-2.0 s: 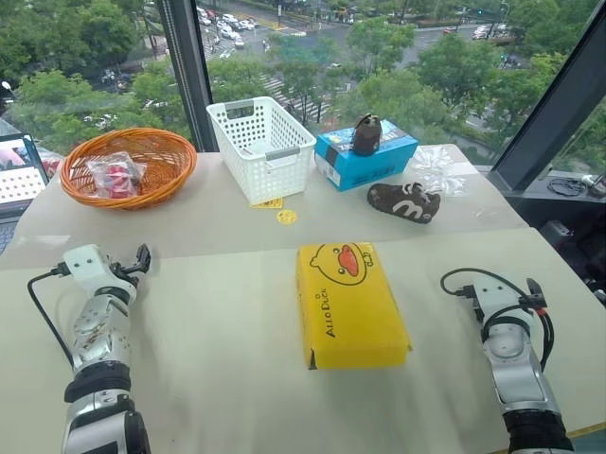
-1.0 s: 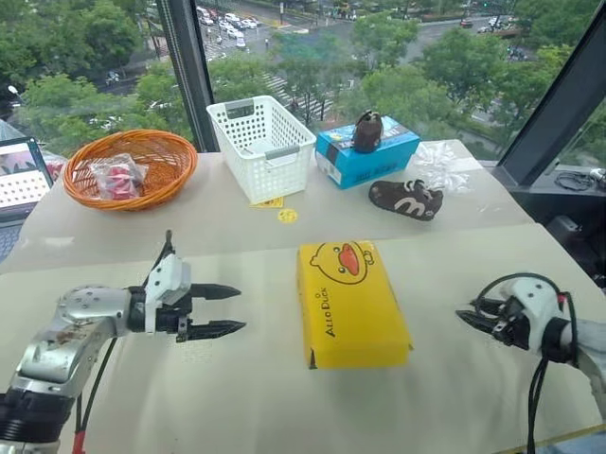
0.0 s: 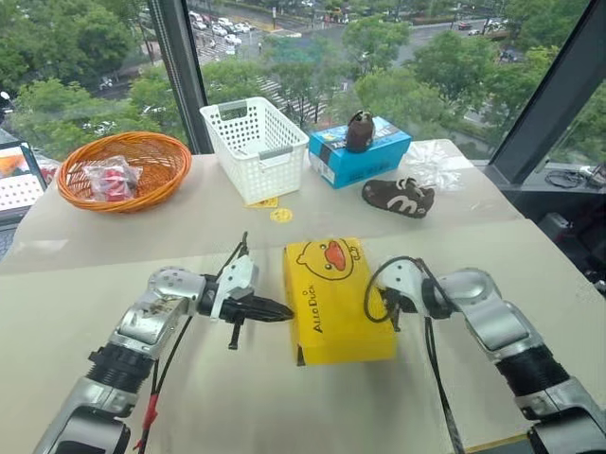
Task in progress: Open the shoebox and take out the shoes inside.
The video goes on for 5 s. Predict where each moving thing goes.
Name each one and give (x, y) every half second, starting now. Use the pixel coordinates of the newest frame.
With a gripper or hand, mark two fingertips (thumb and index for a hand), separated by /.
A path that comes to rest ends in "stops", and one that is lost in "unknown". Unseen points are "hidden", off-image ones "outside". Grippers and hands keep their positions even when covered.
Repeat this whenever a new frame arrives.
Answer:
yellow shoebox: (338, 303) (278, 293) (261, 299) (260, 294) (256, 288) (223, 288) (217, 299) stops
left gripper: (293, 313)/(293, 317) (230, 307)/(230, 311) (205, 311)/(205, 315) (171, 333)/(172, 337) (144, 356)/(146, 360) (141, 356)/(143, 360) (132, 365)/(134, 371) (168, 325)/(171, 330) (179, 313)/(181, 318) (185, 311)/(187, 316) (191, 310)/(193, 315)
right gripper: (371, 298)/(371, 294) (307, 292)/(307, 288) (295, 298)/(295, 294) (288, 283)/(288, 279) (268, 263)/(268, 259) (165, 265)/(164, 262) (184, 274)/(183, 271) (237, 265)/(236, 261) (266, 279)/(251, 254) (268, 307)/(244, 284) (276, 315)/(244, 299)

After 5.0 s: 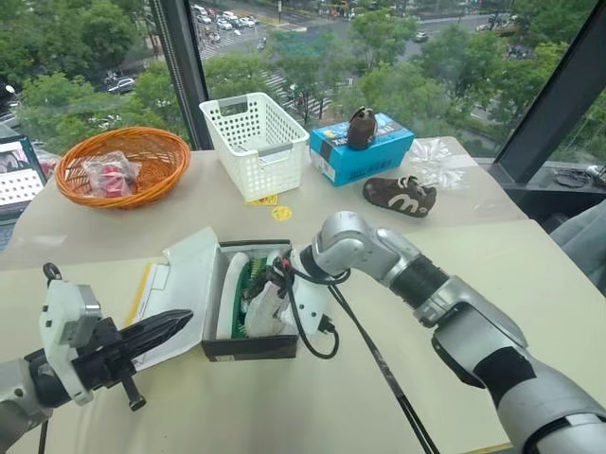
yellow shoebox: (222, 300) (226, 300) (223, 300) (234, 291) (234, 291) (234, 291) (234, 291) (234, 291) (234, 291) (234, 291) (229, 288)
green shoe: (265, 295) (273, 293) (271, 293) (248, 261) (266, 184) (396, 214) (418, 252) (411, 268) stops
left gripper: (191, 310)/(193, 315) (191, 309)/(193, 314) (193, 327)/(195, 332) (194, 325)/(196, 330) (197, 327)/(199, 332) (201, 317)/(203, 322) (203, 317)/(205, 322) (198, 319)/(200, 323) (201, 307)/(203, 312) (212, 323)/(213, 327) (218, 327)/(220, 331)
right gripper: (276, 315)/(244, 299) (283, 317)/(262, 305) (283, 315)/(269, 307) (252, 275)/(253, 258) (271, 180)/(282, 168) (386, 230)/(394, 222) (393, 260)/(404, 255) (361, 312)/(379, 285) (290, 288)/(286, 252) (259, 291)/(238, 267) (242, 290)/(221, 278)

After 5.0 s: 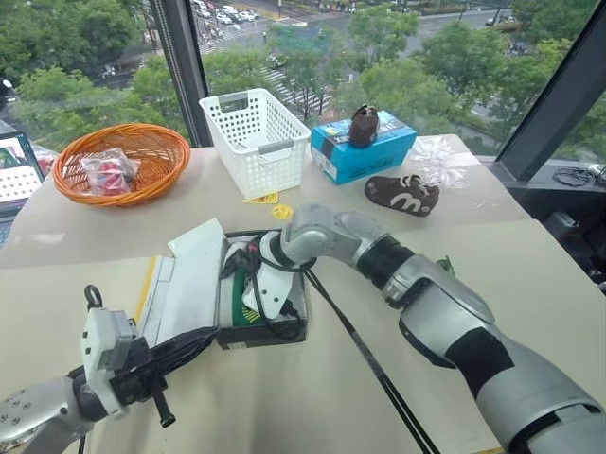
yellow shoebox: (229, 288) (226, 288) (226, 288) (226, 288) (235, 284) (248, 275) (256, 270) (257, 266) (248, 261) (264, 261) (279, 245)
green shoe: (241, 288) (250, 288) (253, 288) (252, 288) (255, 282) (267, 271) (275, 264) (274, 256) (264, 236) (282, 248) (296, 235)
right gripper: (242, 290)/(221, 278) (262, 299)/(235, 286) (259, 314)/(241, 296) (257, 313)/(241, 297) (259, 296)/(244, 287) (269, 288)/(257, 281) (275, 283)/(266, 276) (273, 277)/(263, 270) (263, 259)/(252, 251) (280, 268)/(271, 262) (294, 252)/(285, 245)

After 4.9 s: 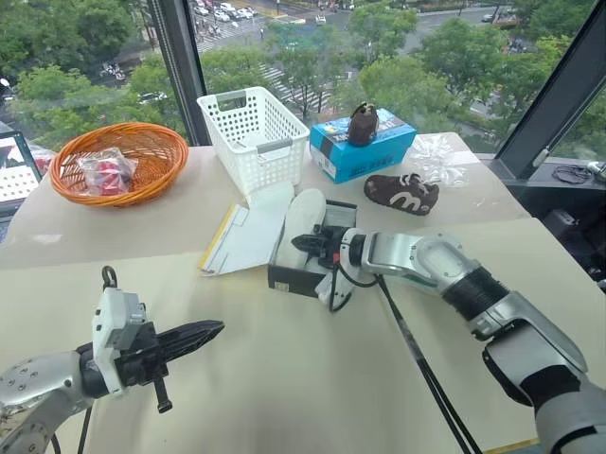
yellow shoebox: (287, 239) (248, 269) (247, 268) (247, 264) (235, 272) (241, 282) (241, 282) (241, 282) (241, 282) (238, 286) (246, 269)
green shoe: (302, 232) (271, 248) (259, 234) (260, 238) (260, 257) (264, 283) (264, 283) (265, 283) (266, 283) (259, 271) (261, 251)
left gripper: (223, 322)/(224, 326) (222, 324)/(223, 329) (222, 323)/(223, 327) (222, 323)/(223, 327) (212, 317)/(214, 322) (214, 309)/(216, 314) (222, 311)/(223, 315) stops
right gripper: (300, 249)/(291, 241) (271, 266)/(260, 258) (259, 253)/(247, 245) (259, 257)/(248, 250) (259, 268)/(241, 248) (264, 280)/(243, 264) (278, 279)/(251, 273) (273, 283)/(252, 277) (267, 285)/(252, 278) (264, 267)/(248, 259) (268, 246)/(253, 235)
human hand: outside outside outside outside (544, 170)/(507, 172) (571, 191)/(572, 214) outside outside outside outside outside

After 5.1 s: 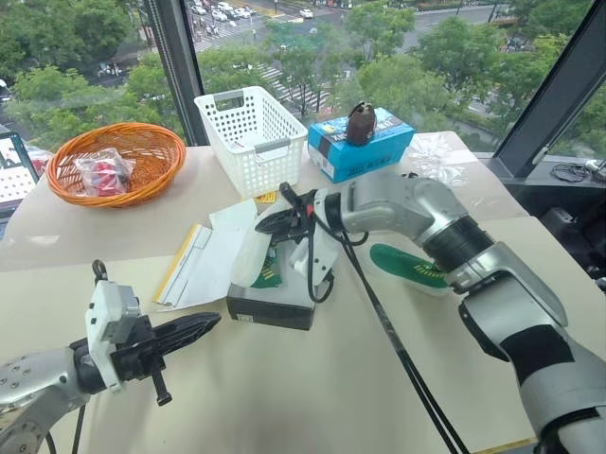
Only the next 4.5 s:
yellow shoebox: (248, 265) (250, 265) (256, 266) (256, 266) (256, 266) (256, 266) (259, 268) (269, 272) stops
green shoe: (411, 268) (411, 268) (411, 268) (411, 268) (411, 268) (404, 265) (407, 267) (425, 275) stops
green shoe: (262, 245) (292, 221) (385, 159) (414, 267) (413, 296) (411, 293) (415, 291) (434, 301) (439, 303) (439, 303)
left gripper: (220, 314)/(222, 318) (224, 311)/(225, 315) (229, 309)/(230, 314) (235, 309)/(237, 313) (237, 310)/(239, 315) (235, 308)/(237, 313) (232, 308)/(234, 312) (220, 296)/(223, 301) (183, 289)/(186, 291) (153, 293)/(157, 294)
right gripper: (269, 240)/(255, 229) (303, 214)/(296, 204) (393, 171)/(399, 167) (421, 280)/(429, 277) (417, 310)/(425, 307) (414, 303)/(422, 300) (415, 294)/(424, 291) (433, 308)/(441, 305) (422, 310)/(439, 307) (396, 297)/(426, 295)

